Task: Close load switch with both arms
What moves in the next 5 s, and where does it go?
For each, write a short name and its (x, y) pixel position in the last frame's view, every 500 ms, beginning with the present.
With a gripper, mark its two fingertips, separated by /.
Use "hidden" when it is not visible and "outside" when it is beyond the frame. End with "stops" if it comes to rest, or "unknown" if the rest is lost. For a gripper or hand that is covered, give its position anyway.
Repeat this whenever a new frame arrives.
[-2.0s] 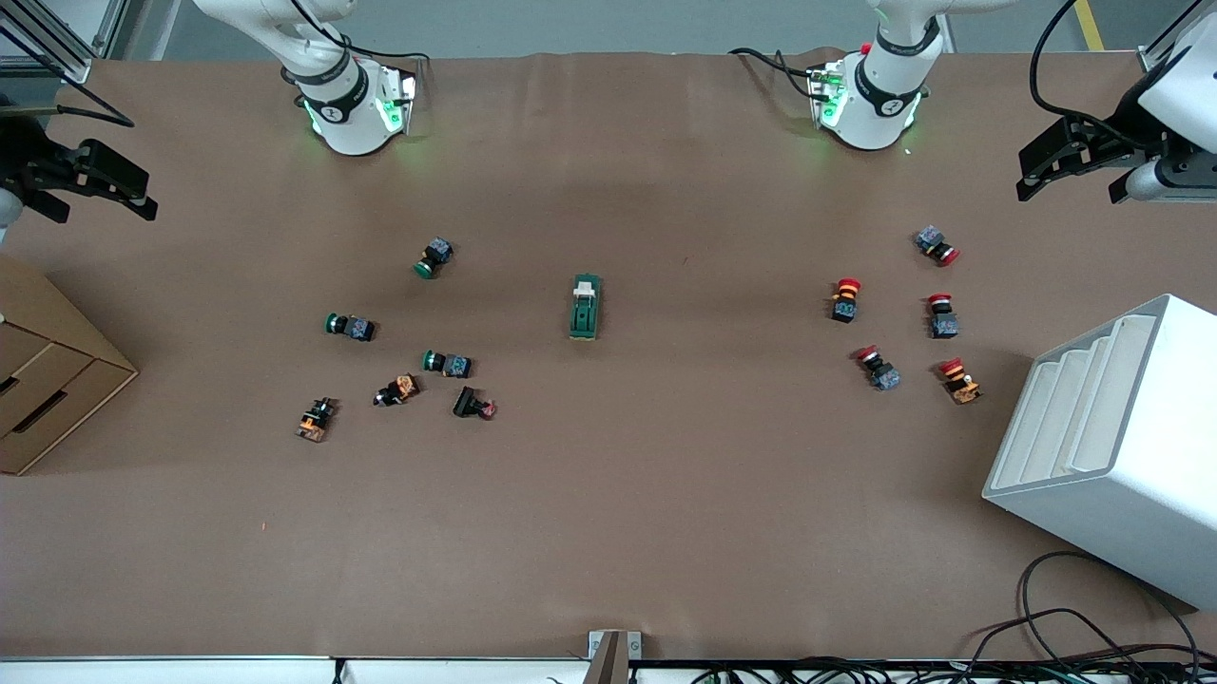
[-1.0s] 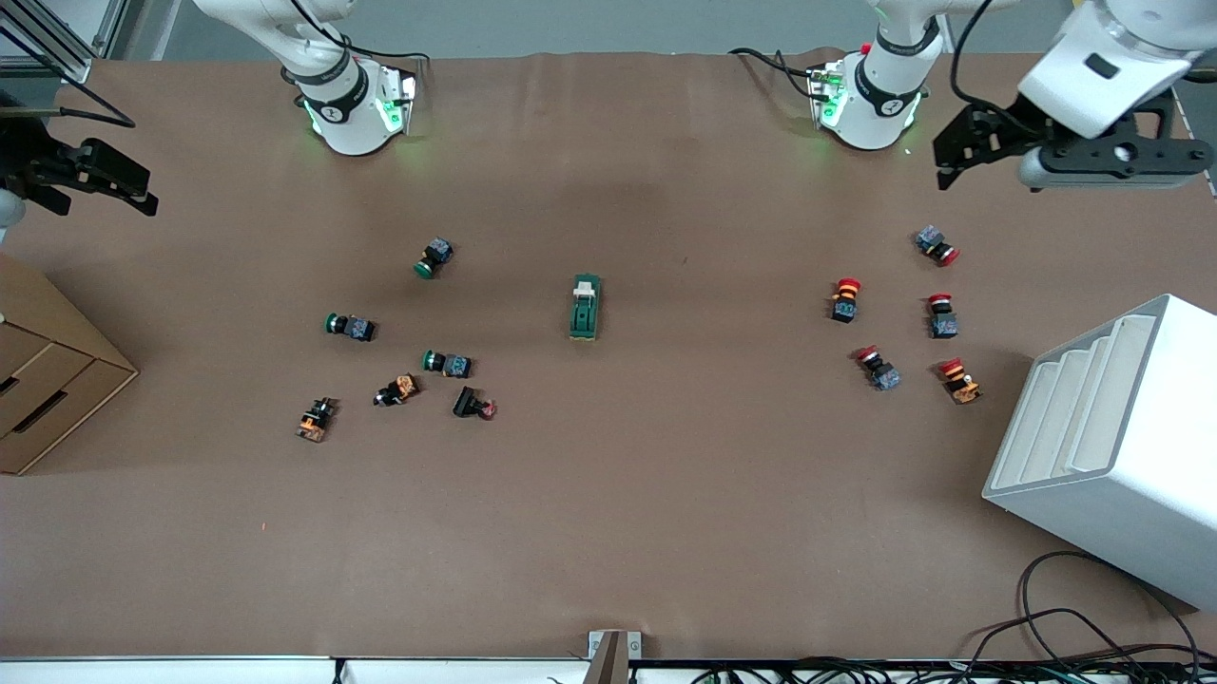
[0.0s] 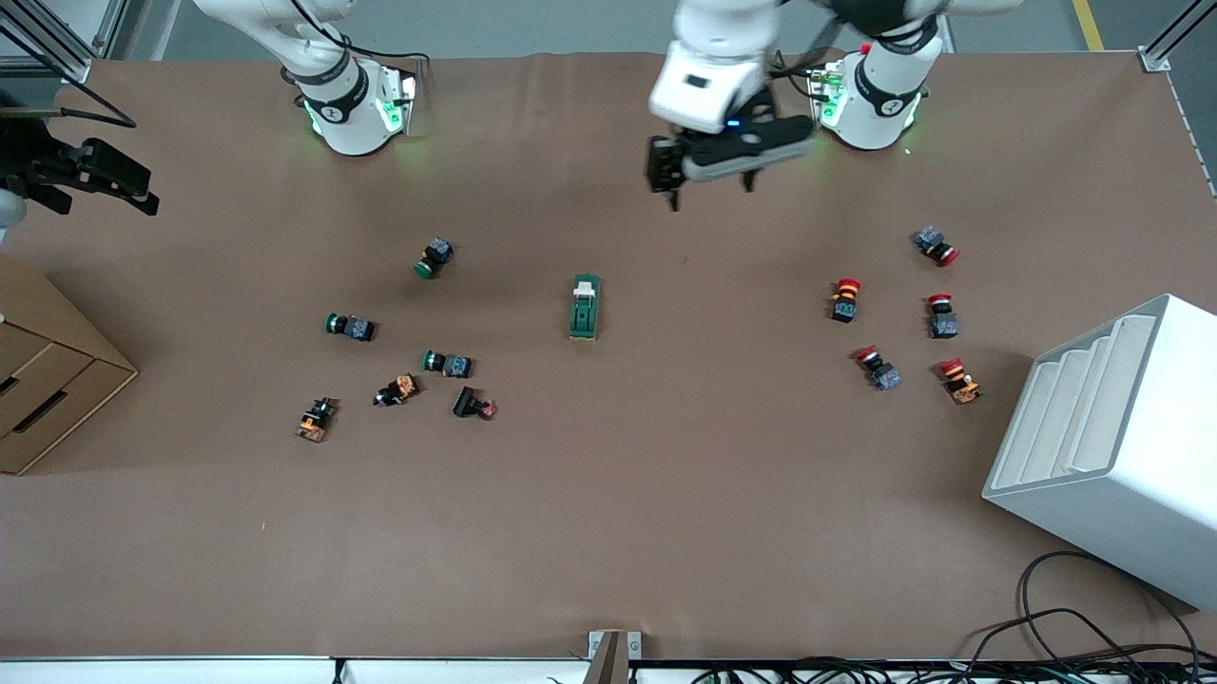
robot's left gripper: (673, 206)/(741, 188) (583, 228)/(638, 206) (564, 239)/(612, 222) (562, 251)/(608, 242) (565, 260)/(611, 255) (566, 272)/(611, 271) (566, 283)/(611, 284) stops
robot's right gripper: (71, 206)/(153, 207) (72, 206)/(153, 207) (74, 205)/(154, 208) (76, 205)/(156, 208) (125, 236)/(202, 235) (338, 247)/(400, 266) (517, 250)/(563, 277) (558, 267)/(600, 290) (568, 278)/(609, 299) (578, 281)/(618, 301) (584, 283)/(622, 304)

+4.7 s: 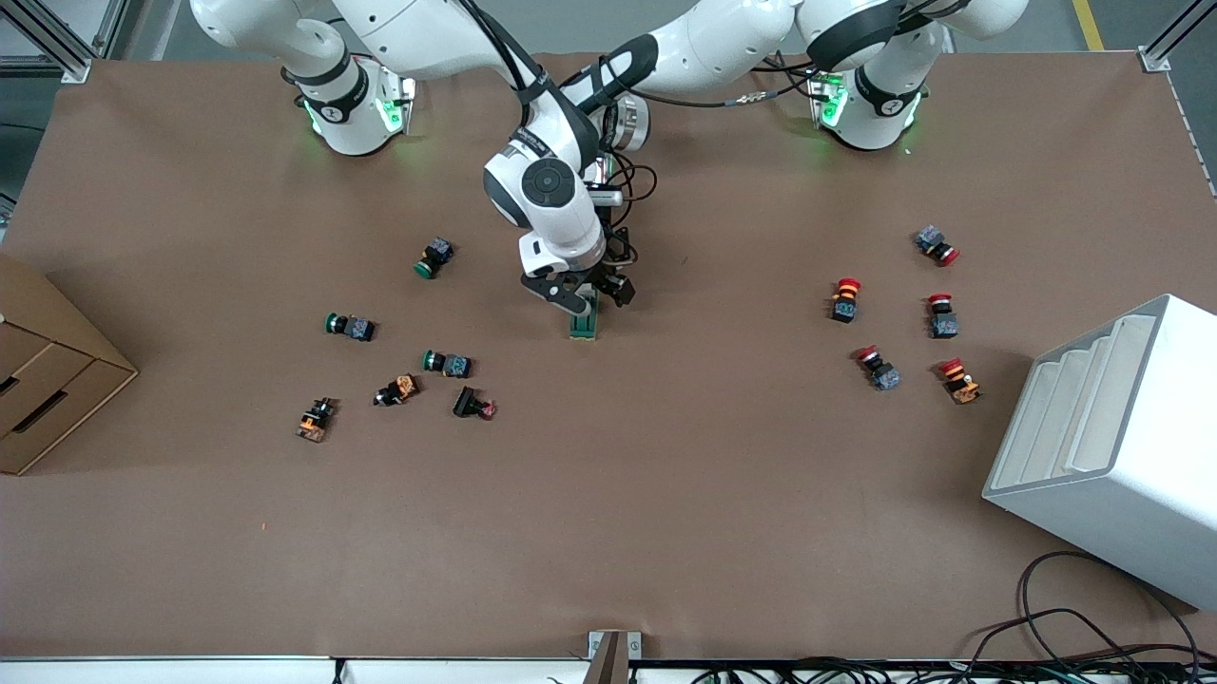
white load switch lever: (584, 289) (584, 289) (584, 291) (582, 310) (582, 316) (582, 321) hidden hidden (582, 331) stops
robot's left gripper: (567, 283)/(612, 284) (567, 282)/(612, 284) (567, 282)/(612, 284) (567, 282)/(612, 283) (567, 282)/(613, 283) (567, 282)/(613, 283) (568, 282)/(614, 283) (568, 282)/(614, 283) (568, 282)/(614, 283) (568, 283)/(613, 283) (558, 307)/(605, 297)
robot's right gripper: (580, 282)/(620, 302) (584, 284)/(623, 304) (584, 284)/(622, 306) (588, 308)/(626, 331) (588, 312)/(626, 334) (577, 326)/(615, 347) (583, 335)/(621, 357) (573, 350)/(612, 372) (526, 367)/(570, 387) (434, 363)/(485, 377) (321, 345)/(378, 350)

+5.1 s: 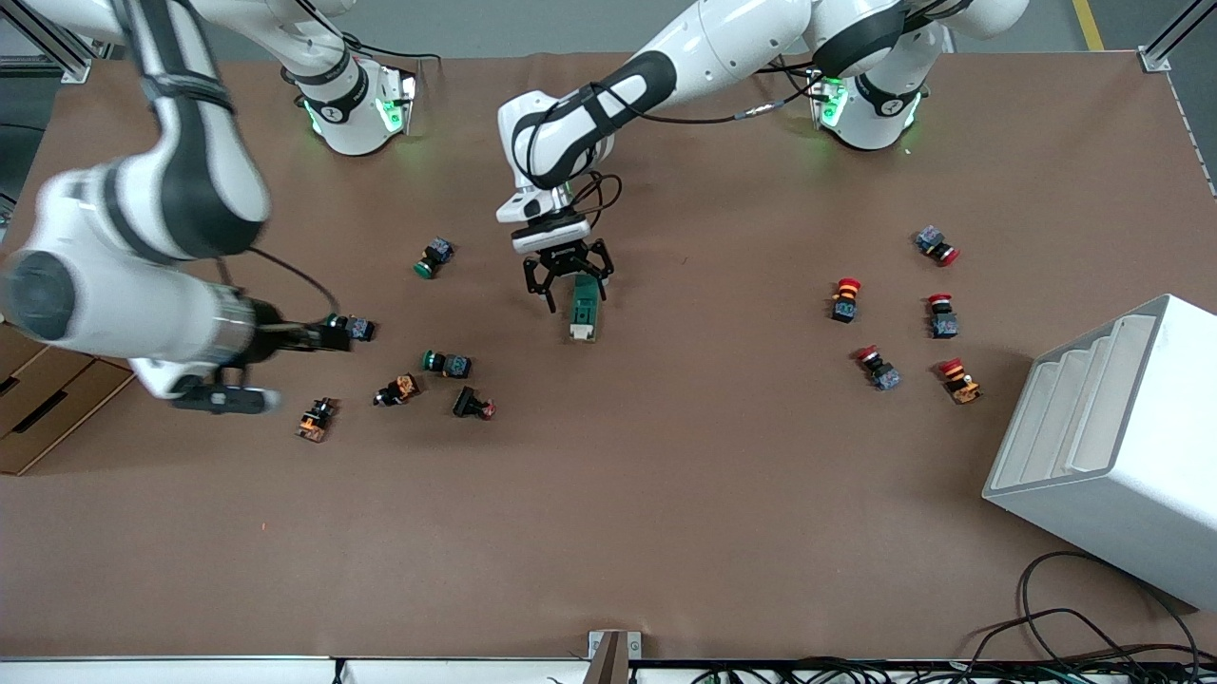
robot's left gripper: (555, 312)/(602, 300) (573, 345)/(624, 329) (632, 374)/(692, 357) (693, 370)/(760, 354) (752, 337)/(826, 333) (892, 320)/(972, 319) (1015, 280)/(1102, 285) (1053, 236)/(1141, 239) (1046, 220)/(1133, 227) (1042, 211)/(1128, 219) (1034, 202)/(1119, 210)
robot's right gripper: (286, 341)/(344, 343) (71, 304)/(146, 299) (65, 290)/(144, 287) (69, 273)/(147, 273) (76, 244)/(156, 248) (50, 209)/(131, 215) (56, 212)/(137, 216) (60, 215)/(140, 218) (71, 216)/(152, 218) stops

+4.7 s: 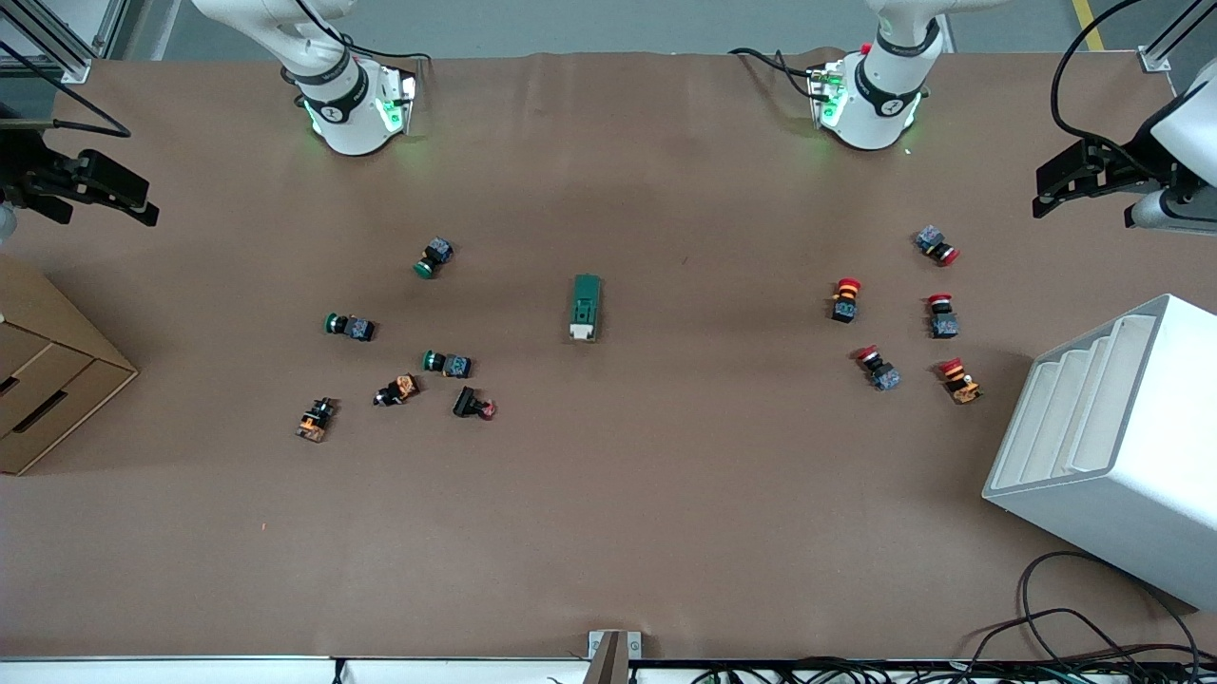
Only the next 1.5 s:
robot's left gripper: (1039, 210)/(1125, 219) (1033, 197)/(1118, 206) (1029, 194)/(1114, 203) (1016, 188)/(1099, 196)

